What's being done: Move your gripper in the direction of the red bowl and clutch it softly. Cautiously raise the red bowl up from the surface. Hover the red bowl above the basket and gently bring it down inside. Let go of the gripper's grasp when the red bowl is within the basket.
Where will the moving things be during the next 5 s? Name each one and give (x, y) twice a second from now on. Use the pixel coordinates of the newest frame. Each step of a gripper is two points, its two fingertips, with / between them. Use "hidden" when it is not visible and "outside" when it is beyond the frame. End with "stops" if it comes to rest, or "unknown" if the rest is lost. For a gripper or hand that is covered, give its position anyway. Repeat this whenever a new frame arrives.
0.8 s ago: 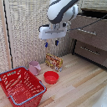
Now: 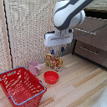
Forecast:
red bowl: (51, 77) (51, 77) (51, 77) (51, 77) (52, 78) (51, 78) (50, 76) (51, 66) (51, 55) (42, 51) (30, 53)
gripper: (63, 51)/(54, 53) (64, 60)/(55, 62) (64, 71)/(55, 73) (64, 77)/(55, 80) (63, 78)/(57, 80) (59, 78)/(58, 79) (57, 74)/(57, 74) (57, 63)/(57, 64) (56, 53)/(56, 53) (49, 48)/(49, 48) (37, 51)/(37, 51)

